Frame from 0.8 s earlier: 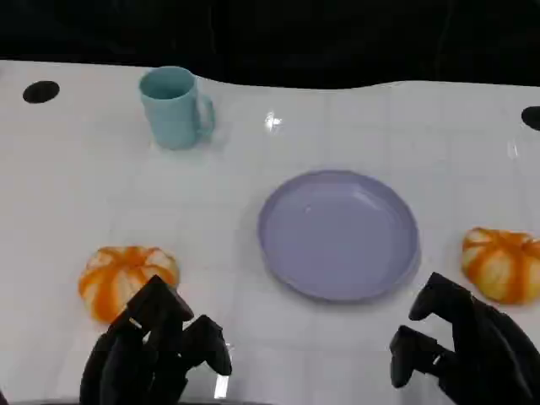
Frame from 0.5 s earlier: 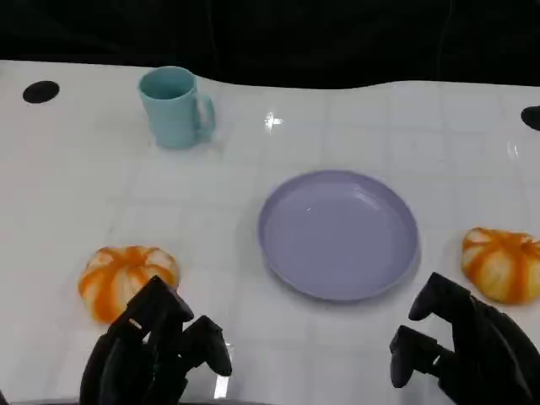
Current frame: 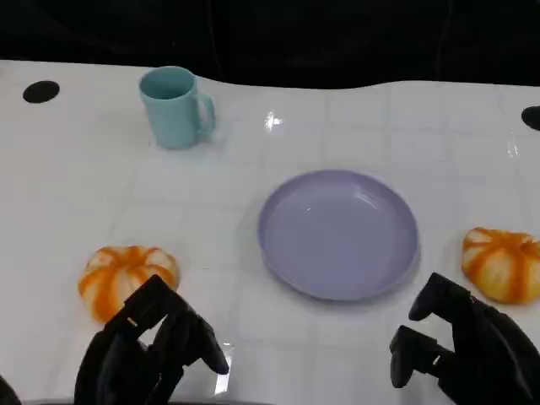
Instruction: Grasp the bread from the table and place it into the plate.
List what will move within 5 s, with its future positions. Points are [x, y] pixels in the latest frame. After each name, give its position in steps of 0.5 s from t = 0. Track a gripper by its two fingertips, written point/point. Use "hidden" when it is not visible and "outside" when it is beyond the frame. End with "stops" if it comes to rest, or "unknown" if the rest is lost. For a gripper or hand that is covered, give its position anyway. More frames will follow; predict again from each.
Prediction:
orange-striped bread bun: [128, 283] [128, 283] [128, 283] [127, 282] [126, 281] [127, 278] [131, 275] [135, 264] [139, 252] [141, 245] [200, 186]
left gripper: [224, 371]/[202, 329] [219, 321]/[220, 269] [190, 353]/[191, 240] [165, 337]/[175, 238] [140, 322]/[158, 235] [135, 312]/[151, 241] [135, 302]/[146, 254] [138, 292]/[148, 248] [143, 283]/[152, 236] [145, 278]/[154, 230] [207, 224]/[212, 170]

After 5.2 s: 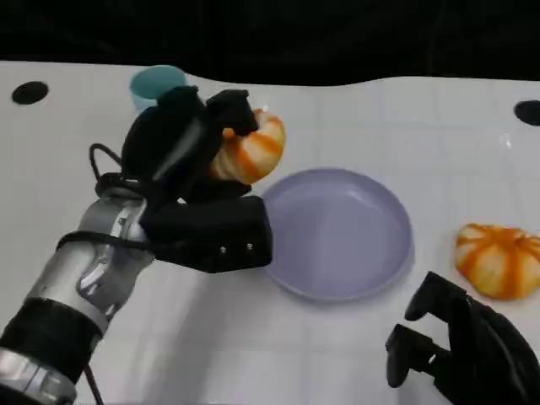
orange-striped bread bun: [240, 148] [239, 163] [286, 187] [314, 201] [337, 213] [358, 217] [355, 221] stops
left gripper: [248, 188]/[250, 131] [244, 202]/[250, 146] [287, 222]/[295, 171] [313, 231]/[323, 185] [334, 238]/[347, 197] [336, 236]/[364, 169] [331, 222]/[359, 151] [308, 231]/[312, 166] [267, 256]/[248, 200] [232, 316]/[199, 263] [229, 379]/[187, 323]

